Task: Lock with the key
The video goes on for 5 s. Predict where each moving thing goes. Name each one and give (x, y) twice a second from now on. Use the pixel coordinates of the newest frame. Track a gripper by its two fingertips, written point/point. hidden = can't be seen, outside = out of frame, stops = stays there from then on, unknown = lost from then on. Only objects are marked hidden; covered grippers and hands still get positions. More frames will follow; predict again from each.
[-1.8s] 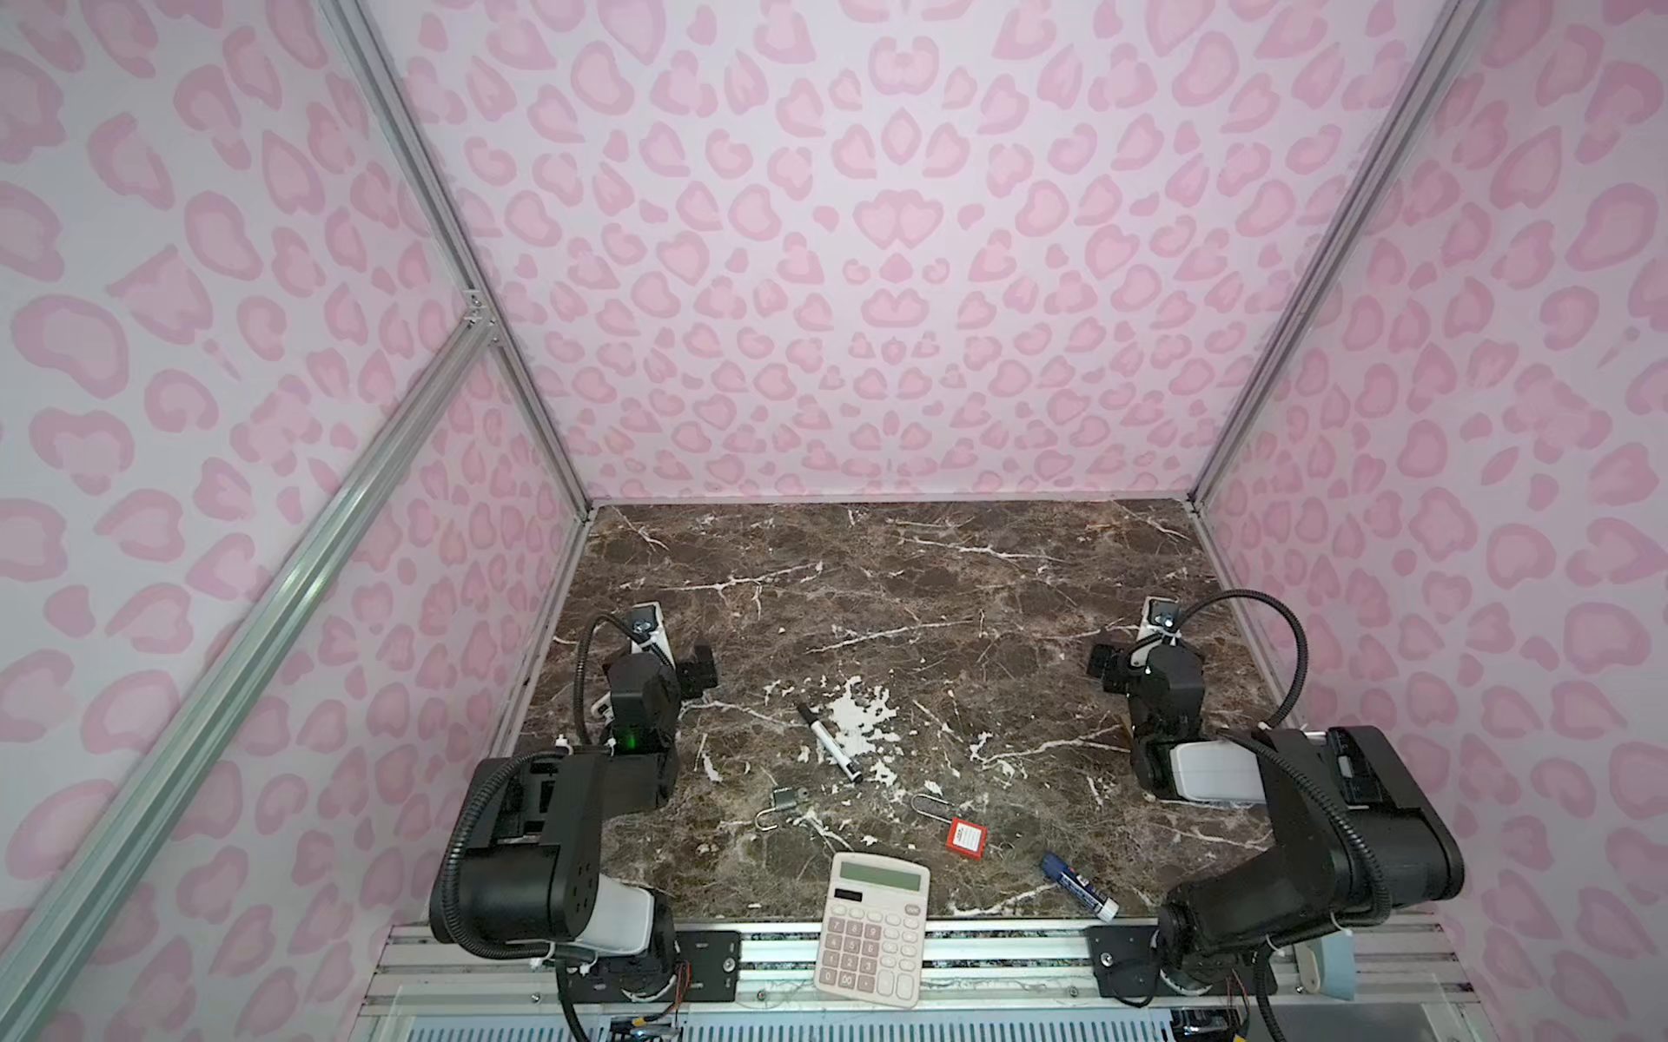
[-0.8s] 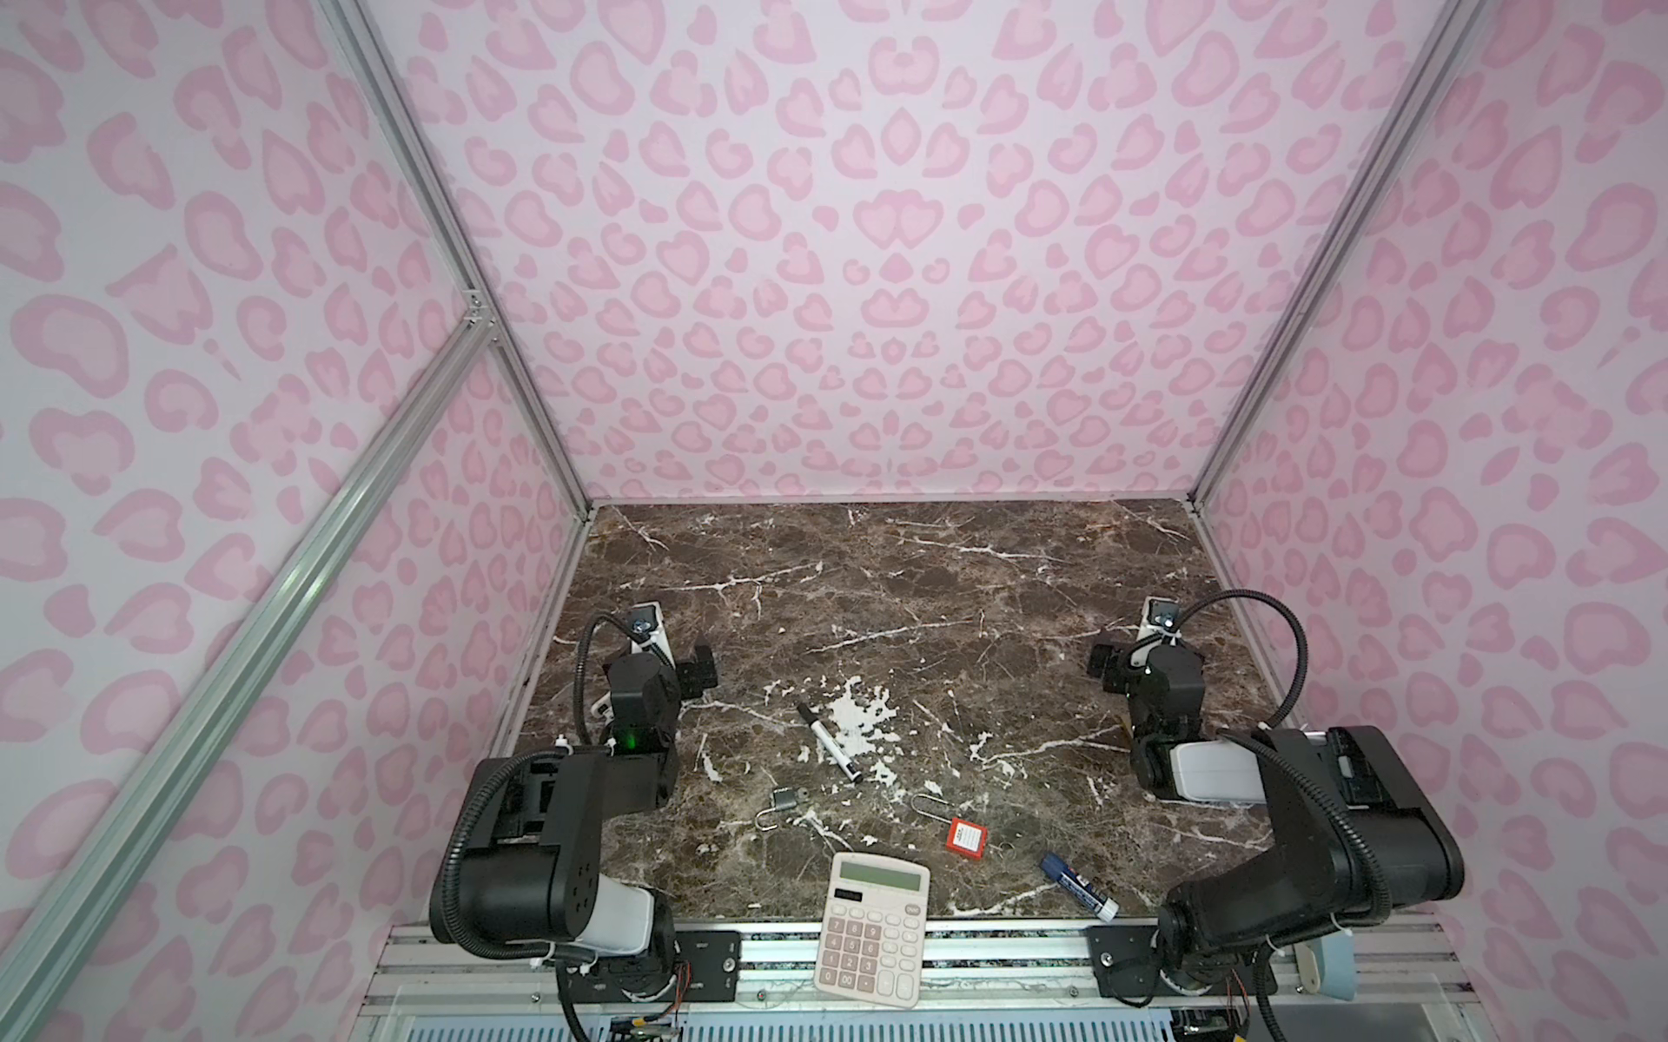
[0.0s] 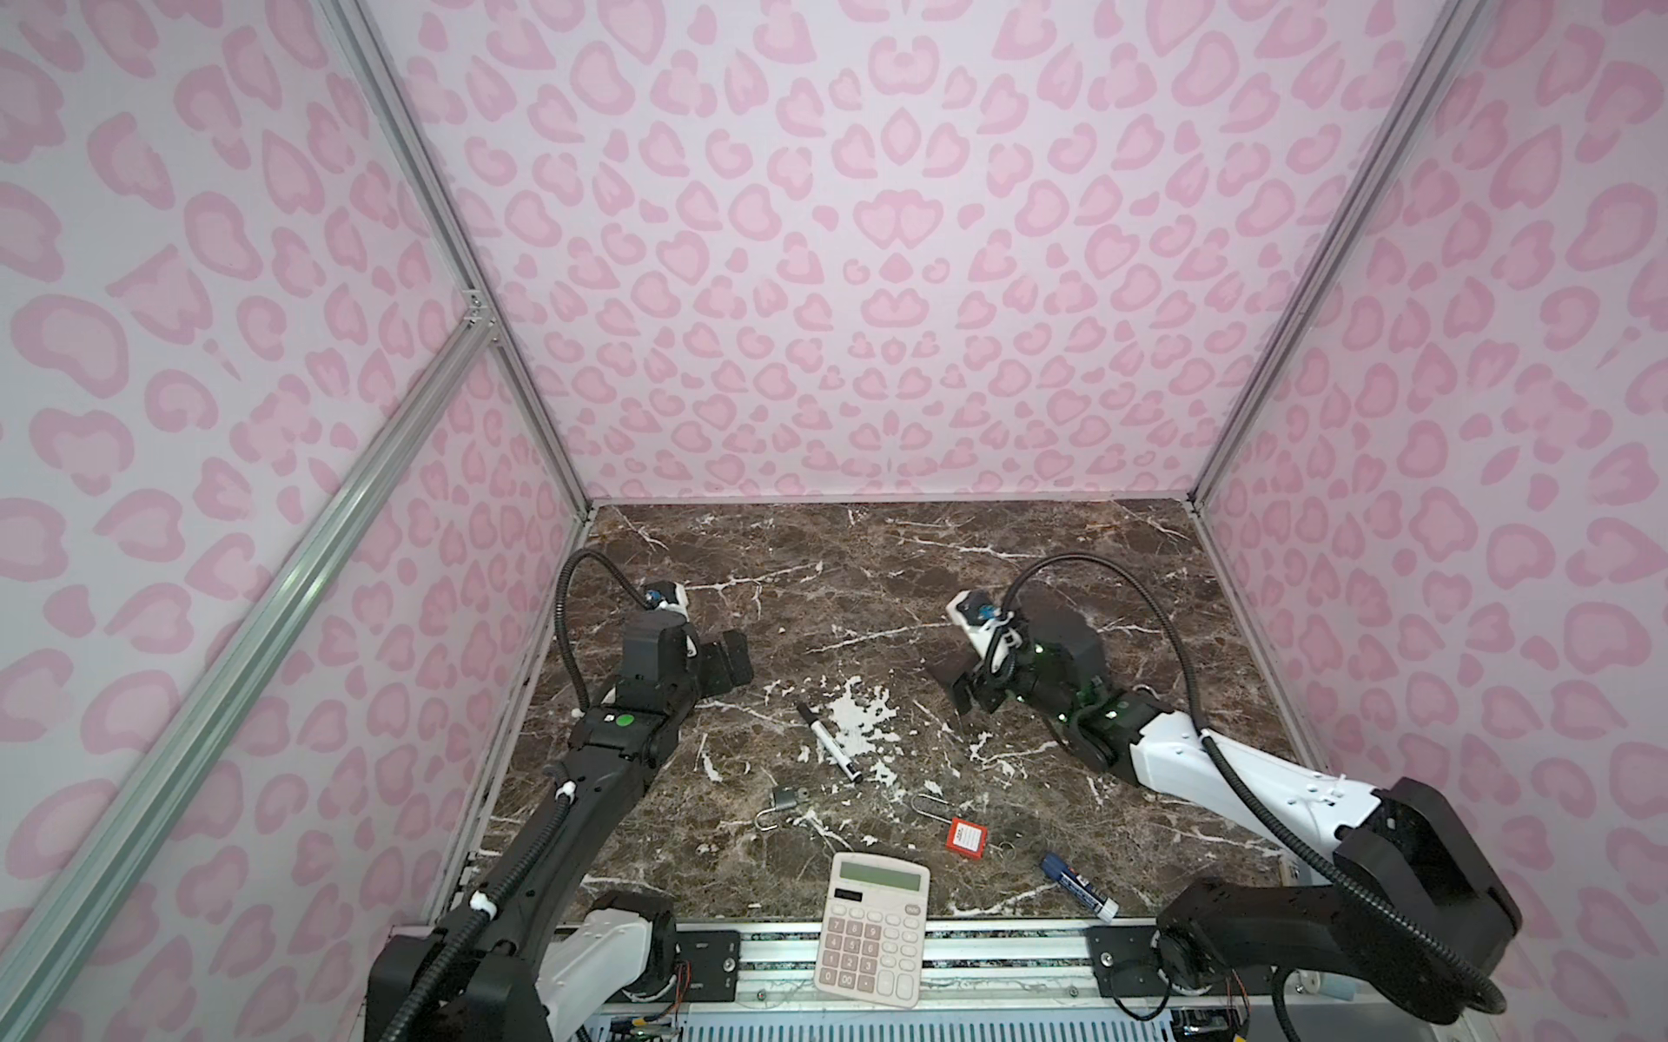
small dark padlock: (782, 800) (782, 800) (782, 800) (782, 800) (782, 800) (782, 797) (795, 749) (815, 684) (816, 667) (810, 660) (812, 648)
robot's left gripper: (677, 654)/(740, 638) (675, 687)/(728, 650) (672, 716)/(711, 668) (677, 728)/(714, 681) (679, 727)/(715, 682) (680, 728)/(716, 684) (681, 704)/(715, 667) (739, 679)/(759, 666) (778, 660)/(793, 653) (792, 662)/(798, 660) (794, 660)/(795, 659)
robot's right gripper: (927, 665)/(973, 618) (824, 767)/(830, 708) (800, 793)/(795, 748) (791, 810)/(784, 773) (786, 808)/(781, 776) (785, 806)/(781, 784) (800, 753)/(801, 733) (827, 687)/(831, 667) (832, 672)/(836, 652) (818, 663)/(822, 644) (818, 672)/(825, 639)

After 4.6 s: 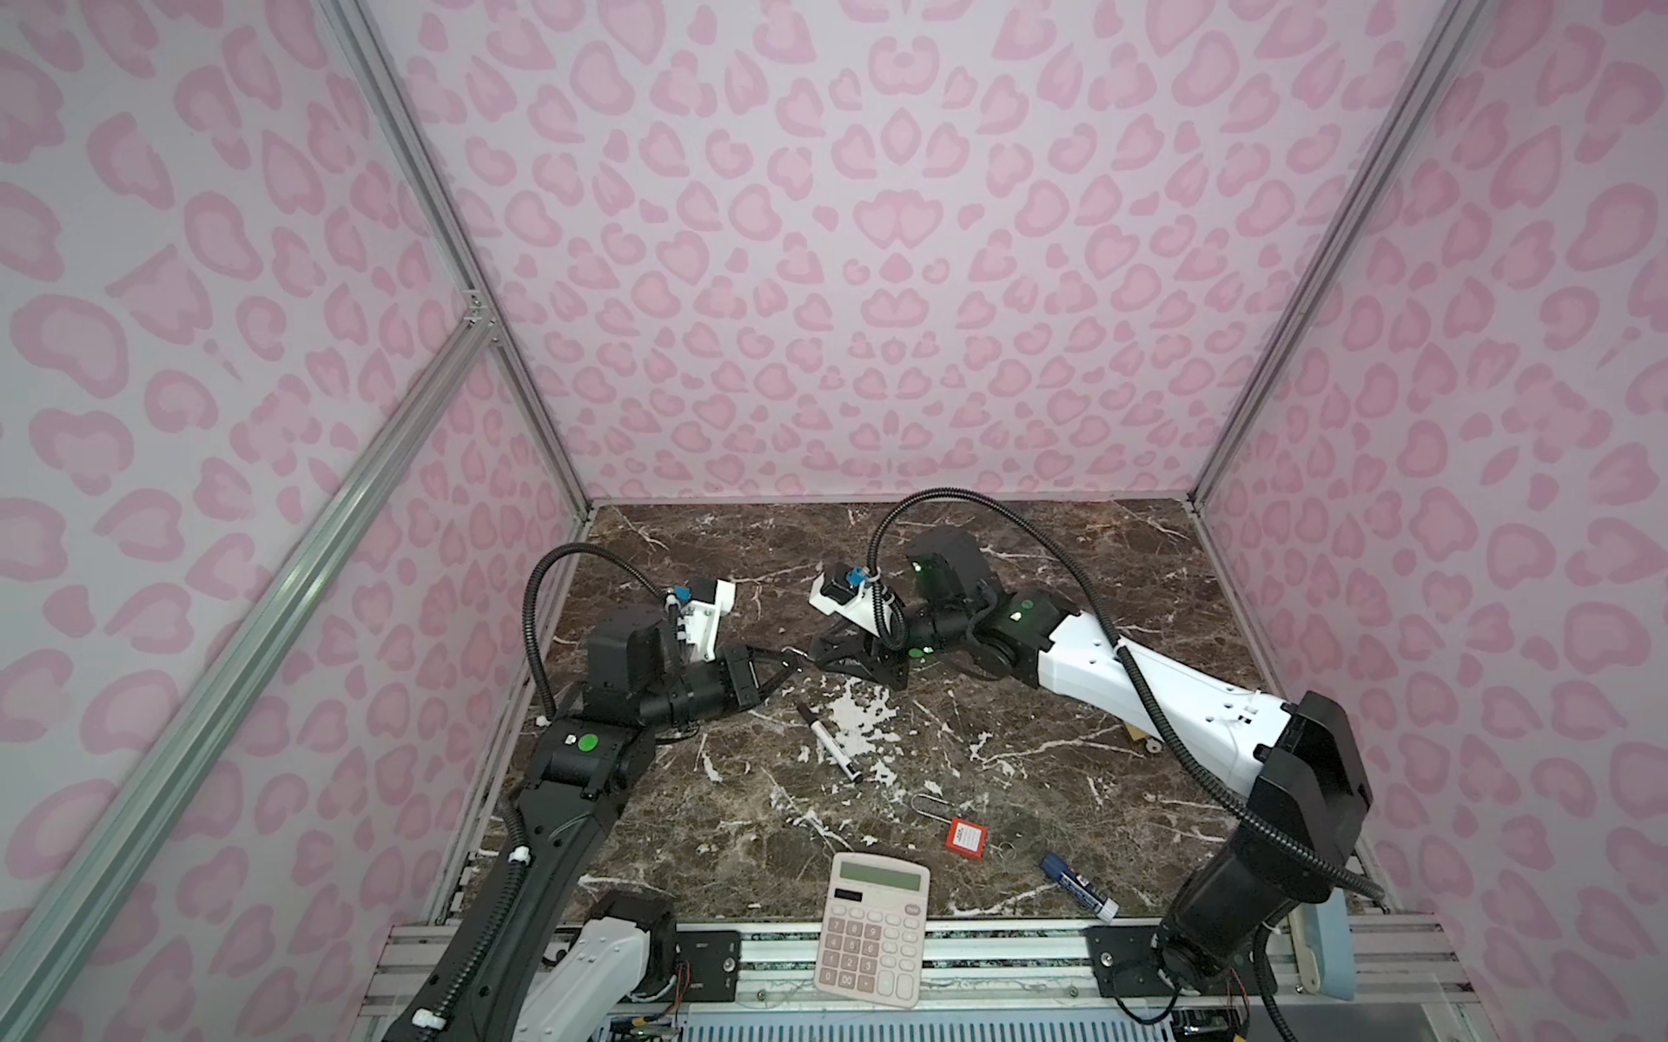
small dark padlock: (808, 659) (813, 645) (819, 631) (835, 606) (841, 605) (850, 609) (854, 625) (853, 639) stops
robot's left gripper: (794, 662)/(798, 660) (793, 656)/(794, 656) (794, 640)/(795, 640) (816, 596)/(817, 596) (824, 598)/(825, 598) (816, 595)/(831, 596) (806, 618)/(821, 637) (818, 626)/(826, 634) stops
robot's right gripper: (818, 664)/(821, 645) (821, 677)/(830, 634) (836, 667)/(848, 621) (838, 629)/(848, 592) (834, 614)/(836, 606) (849, 618)/(850, 613) (865, 637)/(865, 631) (855, 652)/(855, 646) stops

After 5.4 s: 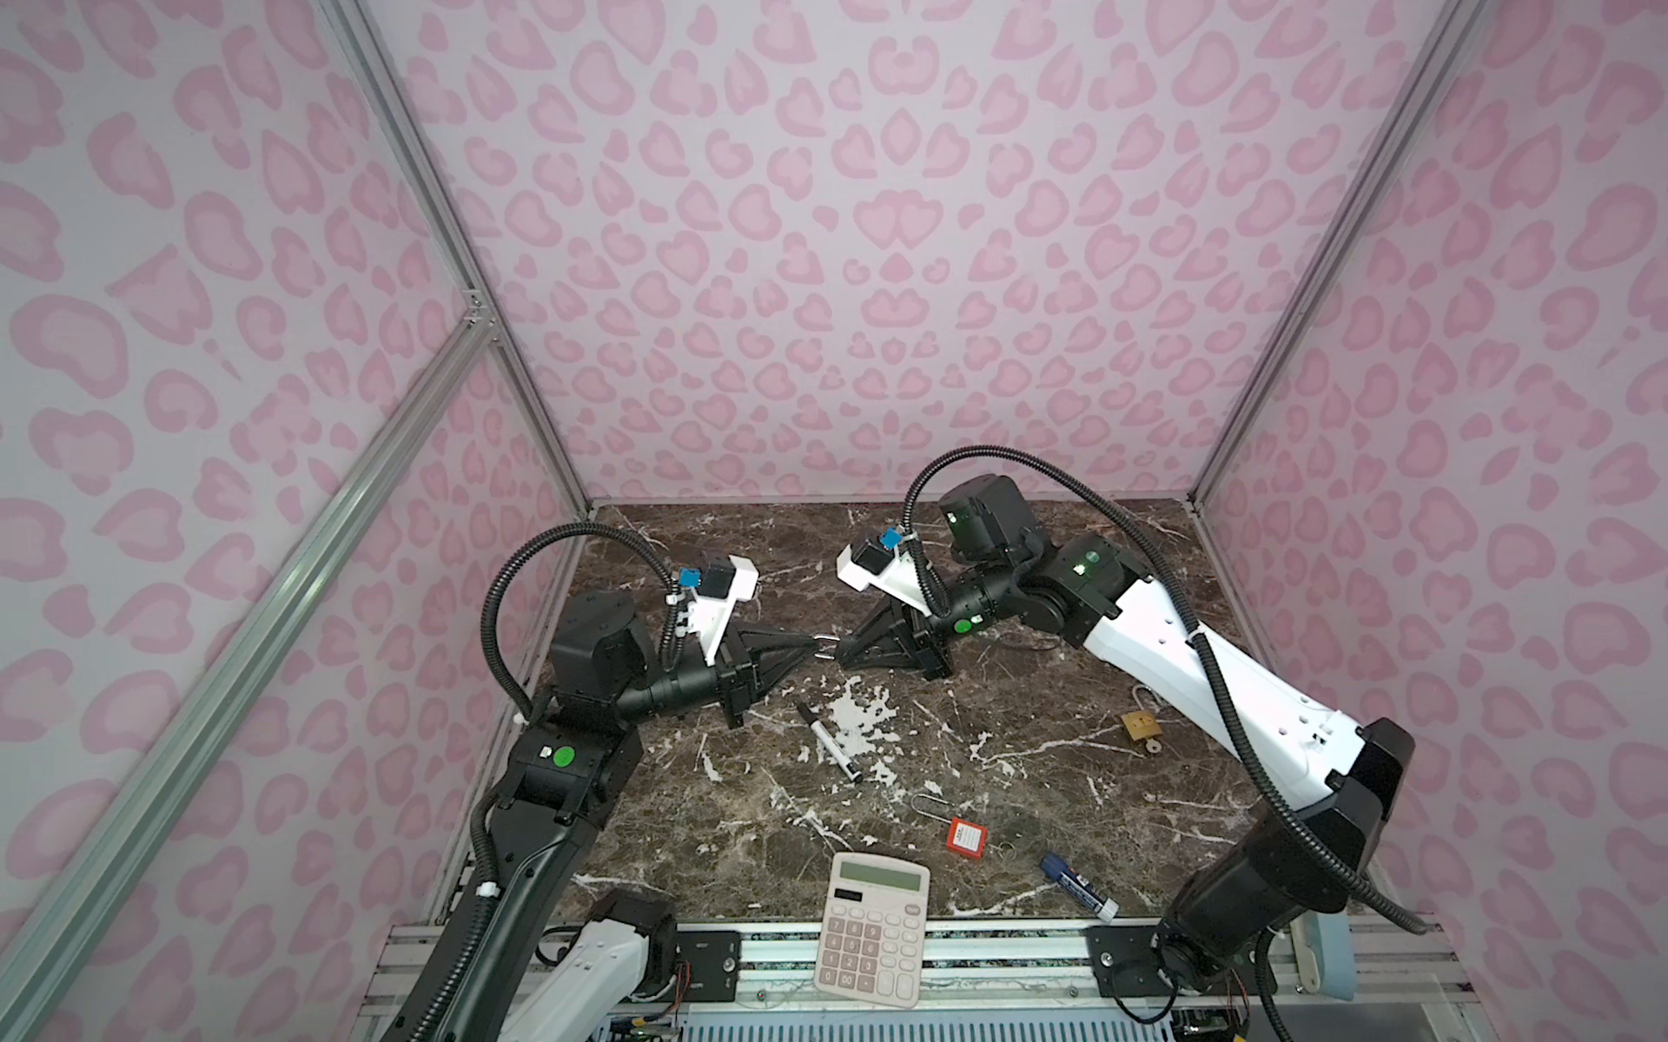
small dark padlock: (839, 649) (839, 649) (844, 654) (857, 654) (861, 650) (861, 647) (864, 651) (864, 657) (858, 655) (855, 660) (855, 683)
robot's left gripper: (817, 641)/(818, 643) (818, 642)/(819, 644) (827, 648)/(828, 650) (844, 655)/(845, 657) (839, 642)/(840, 644) (837, 641)/(838, 642) (838, 642)/(839, 644) (839, 649)/(840, 651) (834, 641)/(835, 642) (838, 653)/(839, 654) (852, 670)/(853, 671)
robot's right gripper: (840, 663)/(840, 658) (838, 666)/(838, 661) (842, 668)/(842, 663) (857, 682)/(857, 671) (878, 675)/(878, 641) (886, 662)/(886, 651) (888, 661)/(888, 660) (894, 668)/(894, 667) (916, 681)/(916, 680) (948, 690)/(949, 690) (977, 676)/(977, 676)

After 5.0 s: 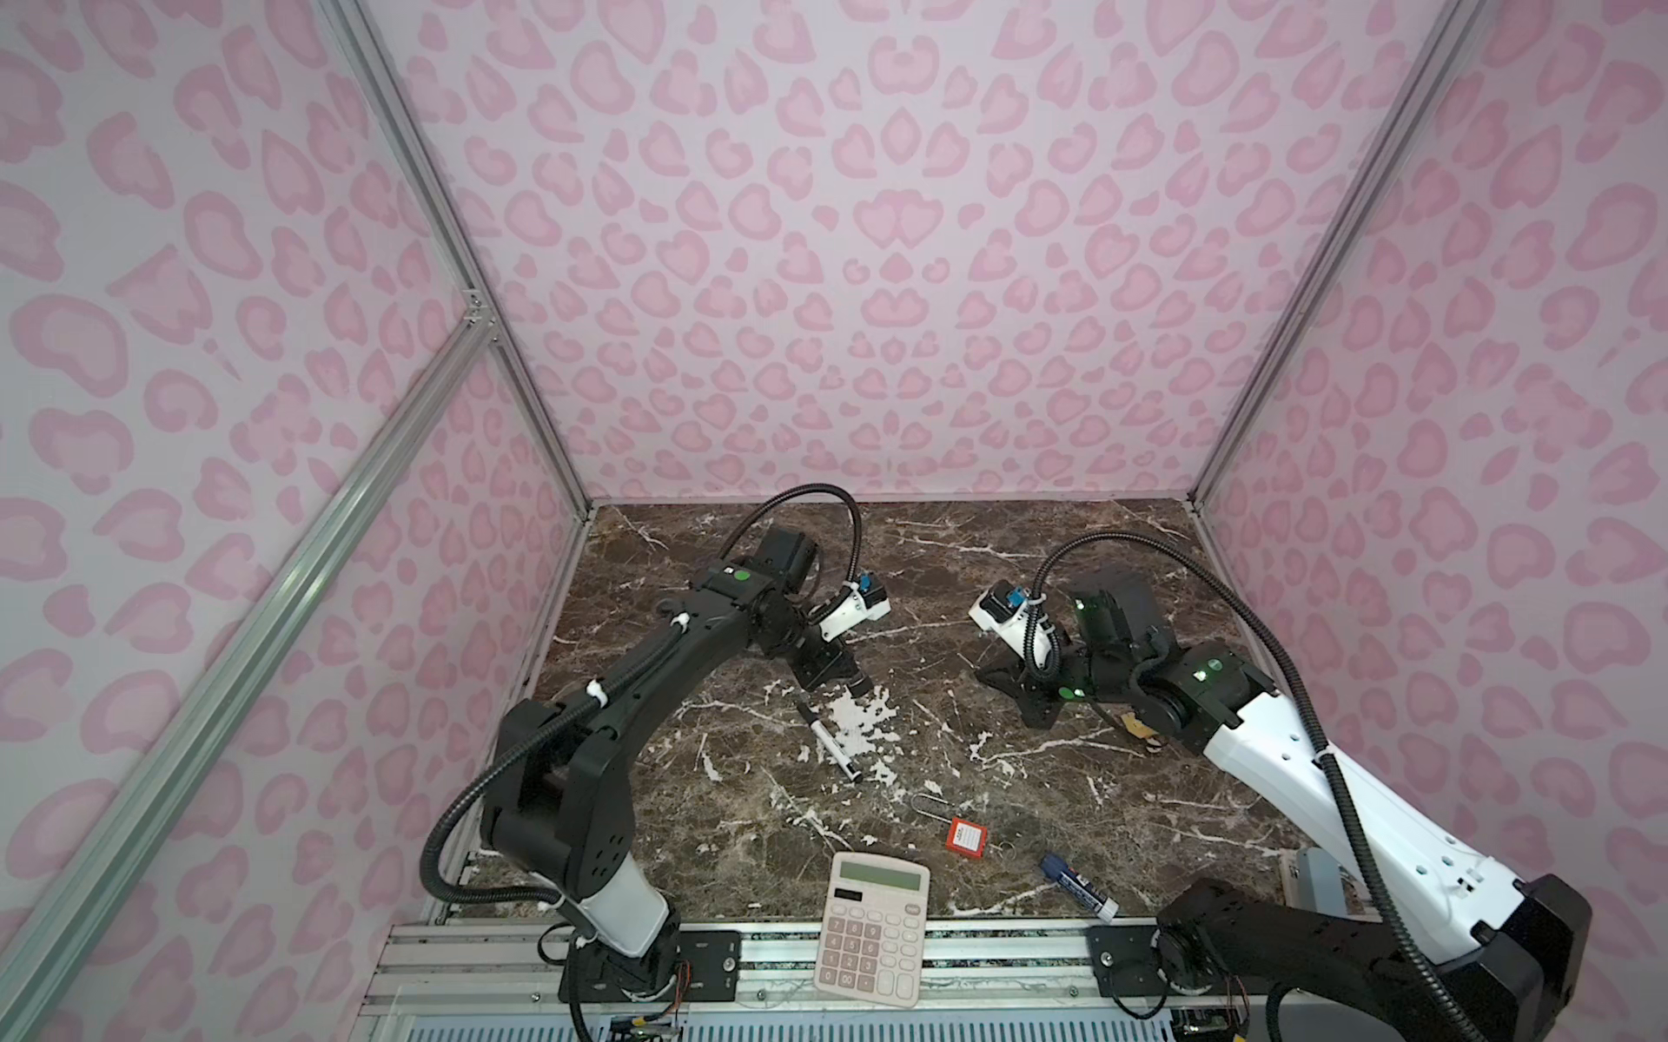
robot's left gripper: (854, 671)/(855, 672) (879, 689)/(879, 690) (880, 695)/(881, 697) (880, 683)/(881, 686) (882, 675)/(884, 681) (878, 657)/(882, 666) (845, 641)/(855, 653) (803, 676)/(819, 686) (789, 686)/(807, 695) stops
robot's right gripper: (978, 676)/(978, 675) (991, 676)/(991, 675) (1003, 686)/(1003, 685) (1006, 690)/(1007, 689) (1005, 693)/(1006, 692) (1002, 703)/(1002, 703) (971, 698)/(972, 698) (919, 697)/(920, 697) (899, 702)/(900, 702) (895, 703)/(903, 705) (896, 696)/(919, 700)

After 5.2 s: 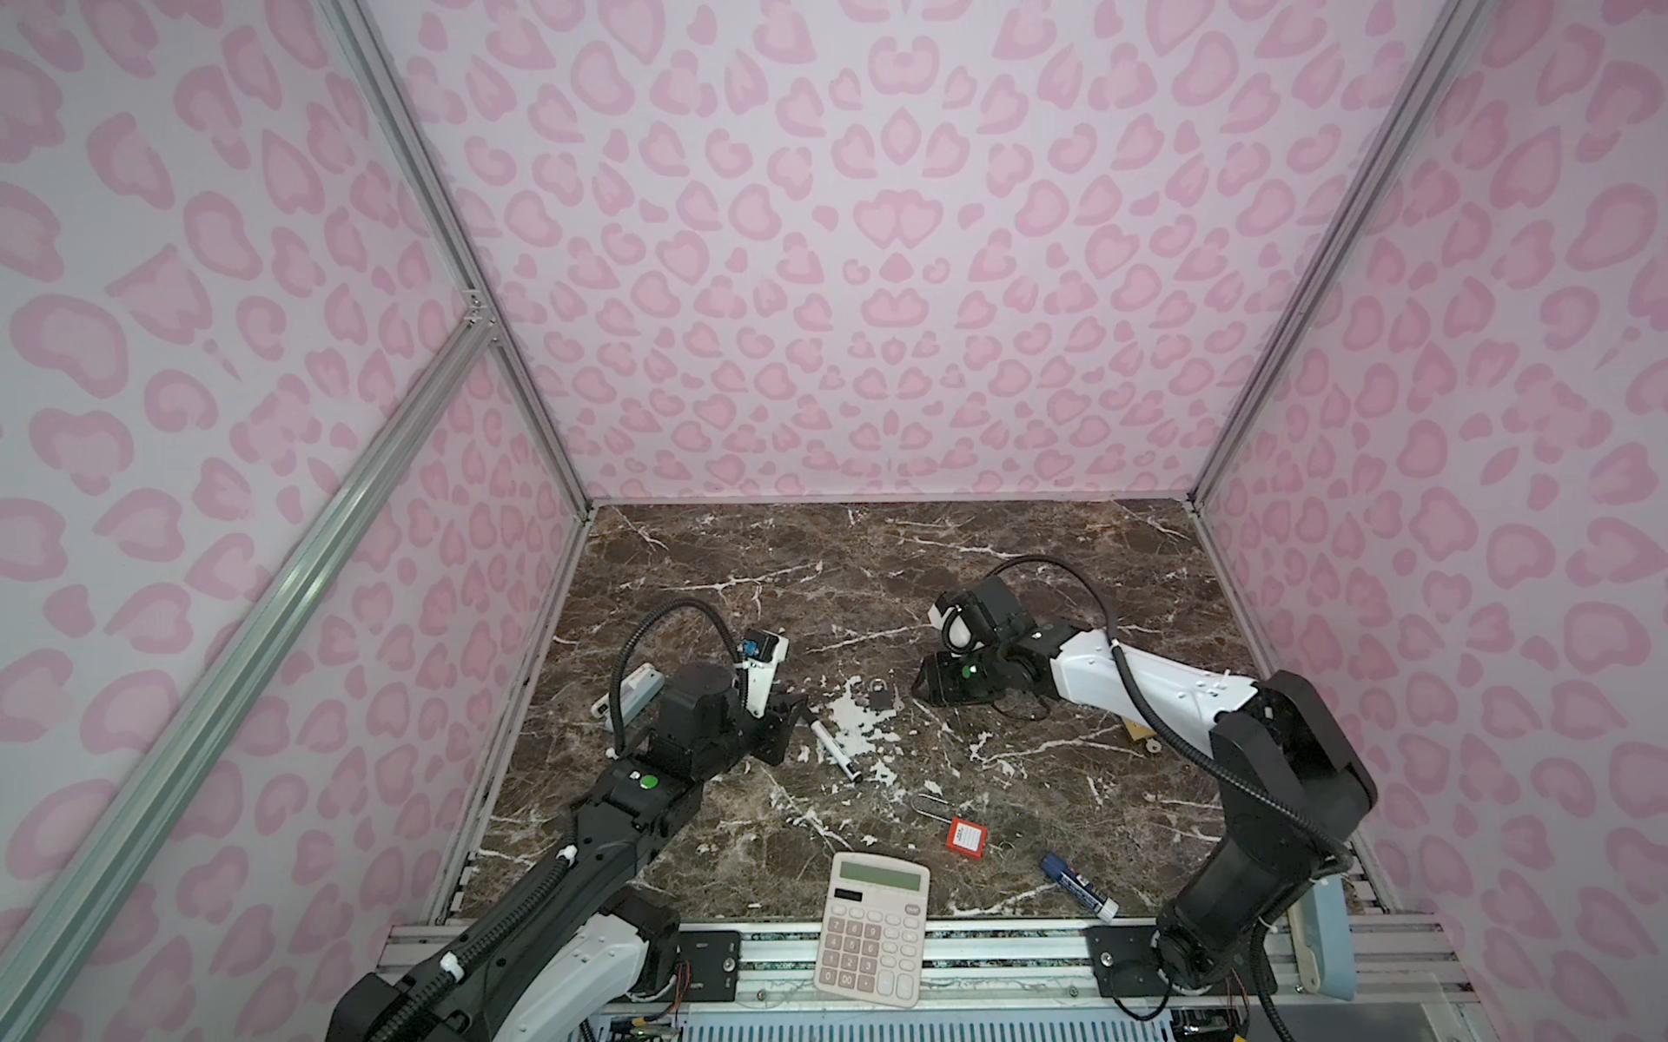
red padlock with long shackle: (959, 834) (959, 834) (959, 834) (959, 834) (959, 834) (959, 834) (932, 714) (877, 650) (866, 648) (859, 648) (853, 644)
robot's left gripper: (787, 689)/(805, 698) (788, 693)/(807, 701) (793, 690)/(811, 699) (793, 690)/(811, 700) (794, 689)/(812, 698) (796, 690)/(814, 699) (811, 678)/(829, 684) (836, 662)/(851, 665) (850, 650)/(863, 652) stops
robot's right gripper: (913, 693)/(940, 691) (942, 778)/(968, 751) (945, 834)/(979, 794) (951, 856)/(984, 817) (967, 838)/(990, 817) (968, 835)/(983, 820) (943, 742)/(960, 727) (881, 674)/(898, 659) (869, 680)/(884, 664) stops

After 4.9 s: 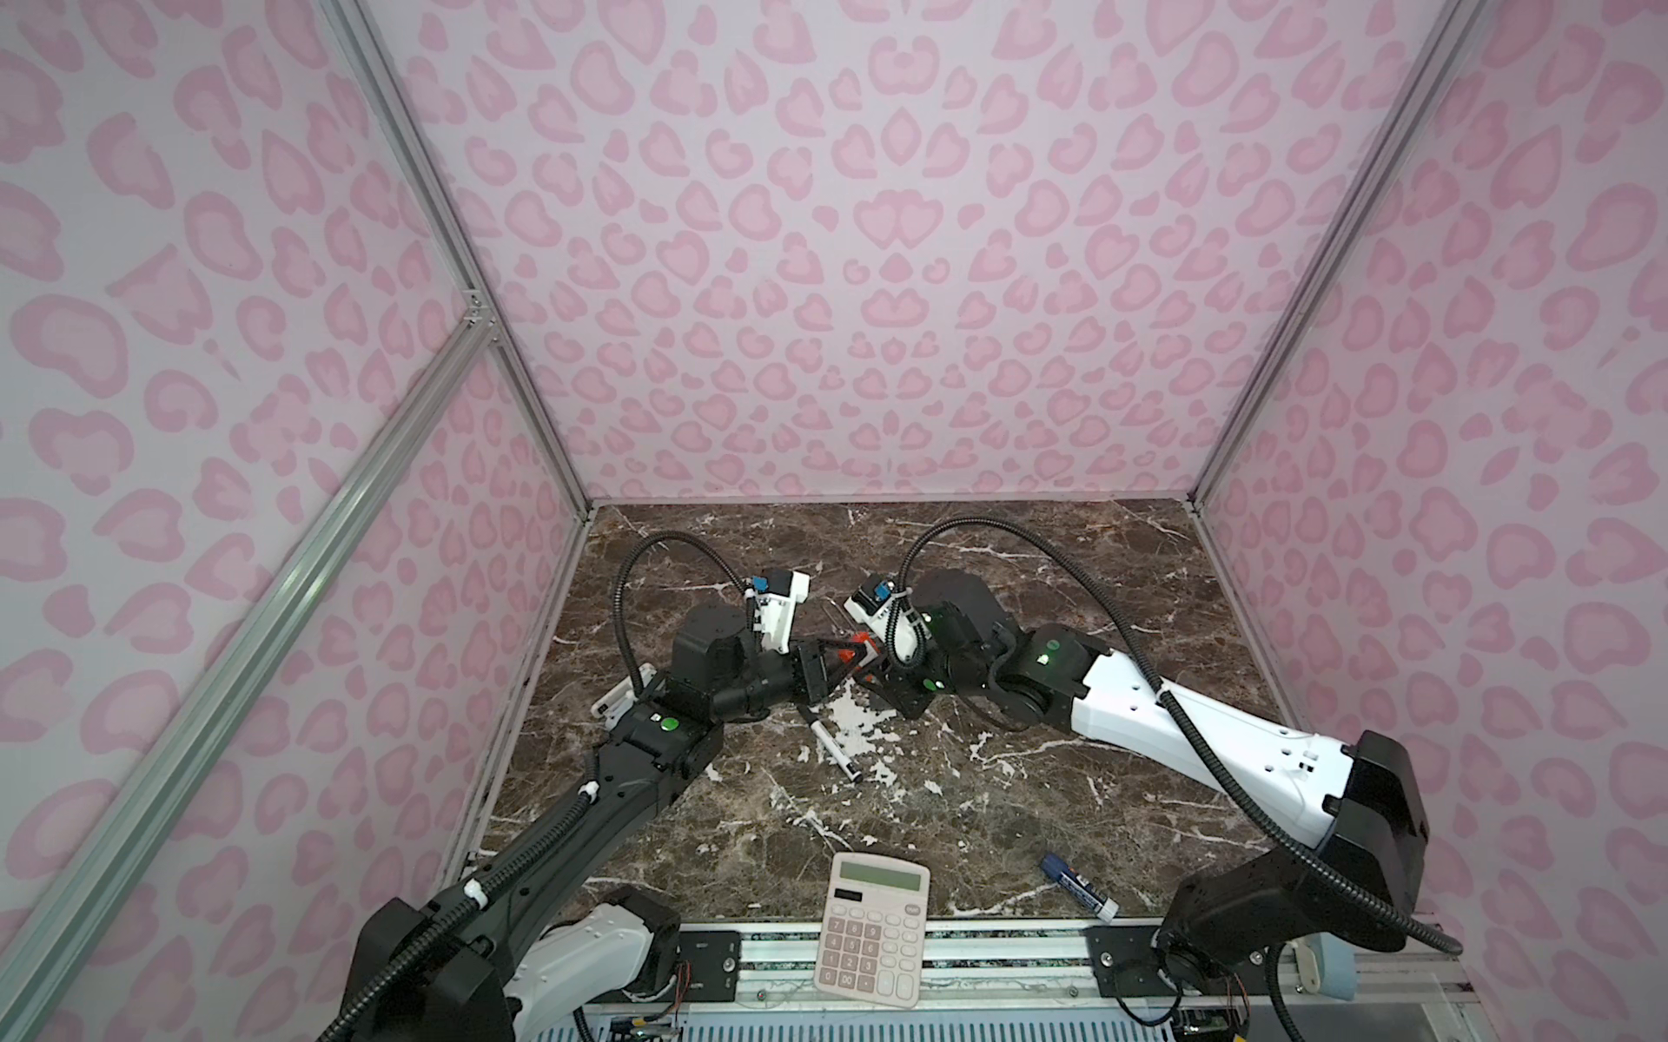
red padlock with long shackle: (852, 646) (855, 630) (860, 565) (862, 557) (864, 549) (865, 544) (870, 543) (877, 546) (886, 557) (886, 568) (886, 572)
robot's left gripper: (855, 649)/(863, 649) (850, 631)/(857, 632) (857, 567)/(862, 566) (863, 552)/(866, 551) (864, 548)/(865, 548) (862, 546)/(864, 545) (857, 550)/(862, 549) (826, 558)/(844, 562) (812, 563)/(836, 571) (822, 549)/(844, 554) (834, 545)/(836, 546)
robot's right gripper: (857, 676)/(873, 659) (887, 666)/(920, 636) (927, 584)/(949, 584) (900, 560)/(909, 569) (867, 554)/(868, 559) (874, 557)/(874, 559) (880, 554)/(879, 556) (893, 555)/(894, 556) (900, 568)/(902, 569) (900, 577)/(902, 578) (902, 582)/(904, 582)

